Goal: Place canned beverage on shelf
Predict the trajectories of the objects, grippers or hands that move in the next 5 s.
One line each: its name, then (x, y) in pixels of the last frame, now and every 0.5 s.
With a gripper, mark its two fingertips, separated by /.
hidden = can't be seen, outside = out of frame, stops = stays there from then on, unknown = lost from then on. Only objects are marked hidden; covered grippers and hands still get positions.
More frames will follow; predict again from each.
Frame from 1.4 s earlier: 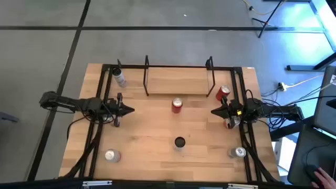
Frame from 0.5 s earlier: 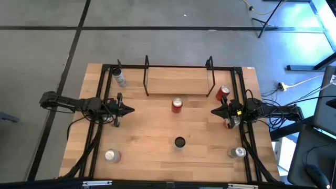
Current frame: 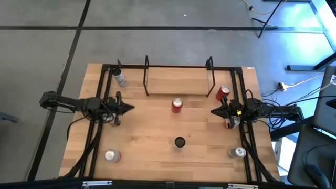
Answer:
robot's left gripper: (134, 105)/(135, 106) (113, 79)/(113, 79) (120, 59)/(121, 59) (119, 56)/(120, 56) (114, 60)/(117, 61) (116, 58)/(122, 58) (122, 52)/(128, 52) (121, 60)/(130, 61) (113, 67)/(124, 70) (112, 70)/(123, 73) (114, 76)/(123, 77)
robot's right gripper: (211, 111)/(211, 111) (218, 91)/(218, 91) (230, 75)/(230, 75) (229, 69)/(229, 69) (222, 67)/(222, 67) (215, 70)/(215, 70) (212, 71)/(212, 71) (212, 71)/(212, 71) (208, 73)/(208, 73) stops

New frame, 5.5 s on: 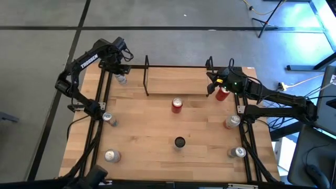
slim white can with black top: (119, 75) (128, 68) (146, 66) (161, 70) (163, 72) (162, 71) (161, 70) (158, 74) (156, 73) (155, 72) hidden
robot's left gripper: (115, 74)/(122, 76) (118, 65)/(126, 67) (139, 60)/(144, 64) (154, 66)/(158, 71) (157, 62)/(162, 66) (158, 58)/(164, 62) (156, 64)/(162, 68) (154, 67)/(160, 70) (152, 67)/(159, 71) (151, 66)/(160, 71) (153, 57)/(162, 62)
robot's right gripper: (207, 73)/(207, 73) (207, 73)/(207, 73) (197, 72)/(197, 72) (178, 65)/(178, 65) (172, 70)/(172, 70) (177, 68)/(177, 68) (188, 66)/(188, 66) stops

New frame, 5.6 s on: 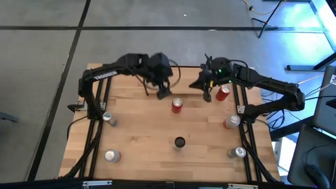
slim white can with black top: (180, 144) (180, 144) (180, 144) (180, 144) (180, 144) (178, 140) (173, 118) (161, 96) (154, 83) stops
robot's left gripper: (168, 84)/(172, 95) (174, 110)/(172, 122) (176, 124)/(174, 136) (182, 134)/(178, 146) (184, 139)/(180, 151) (182, 134)/(181, 143) (176, 108)/(177, 116) (159, 78)/(163, 85) (157, 75)/(160, 81) stops
robot's right gripper: (189, 88)/(189, 88) (192, 107)/(192, 107) (195, 110)/(195, 110) (195, 109)/(195, 109) (198, 109)/(198, 109) (201, 109)/(201, 109) (202, 106)/(202, 106) (197, 97)/(197, 97) (194, 87)/(194, 87) (190, 88)/(190, 88) (190, 88)/(190, 88)

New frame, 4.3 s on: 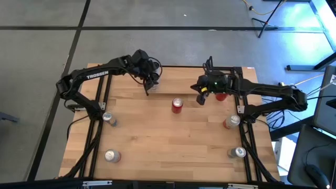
red soda can: (177, 106) (177, 106) (177, 106) (177, 106) (177, 106) (177, 106) (177, 106) (177, 106) (175, 100) (174, 79) (171, 78)
robot's left gripper: (156, 76)/(158, 83) (156, 75)/(158, 82) (155, 73)/(158, 82) (154, 65)/(158, 73) (153, 76)/(157, 84) (147, 93)/(149, 103) (146, 98)/(148, 107) stops
robot's right gripper: (191, 87)/(191, 87) (190, 88)/(190, 88) (190, 88)/(190, 88) (189, 89)/(190, 85) (182, 98)/(184, 88) (177, 95)/(180, 86) (173, 107)/(176, 98) (174, 107)/(177, 99) (171, 98)/(174, 91) (171, 77)/(175, 71) (167, 75)/(171, 70)

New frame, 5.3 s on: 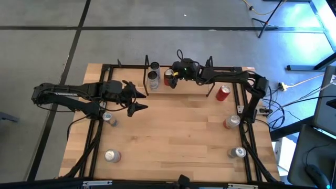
red soda can: (223, 93) (223, 93) (223, 93) (223, 93) (223, 93) (223, 93) (223, 93) (224, 94) (220, 97) (200, 96) (182, 88)
robot's right gripper: (165, 74)/(169, 69) (164, 74)/(168, 67) (170, 71)/(176, 62) (199, 75)/(206, 66) (223, 85)/(233, 80) (221, 89)/(232, 86) (220, 91)/(231, 88) (223, 93)/(230, 90) (222, 96)/(228, 93) (202, 93)/(208, 88) (180, 85)/(187, 80)

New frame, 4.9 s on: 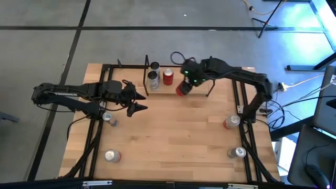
red soda can: (183, 88) (178, 87) (173, 85) (170, 86) (169, 86) (169, 86) (169, 86) stops
robot's right gripper: (184, 86)/(190, 81) (170, 85)/(177, 81) (168, 85)/(174, 80) (166, 84)/(174, 78) (163, 80)/(170, 74) (175, 87)/(180, 79) (175, 92)/(180, 85) (169, 88)/(173, 82) (174, 87)/(179, 80) (202, 96)/(207, 89) (226, 113)/(232, 108)

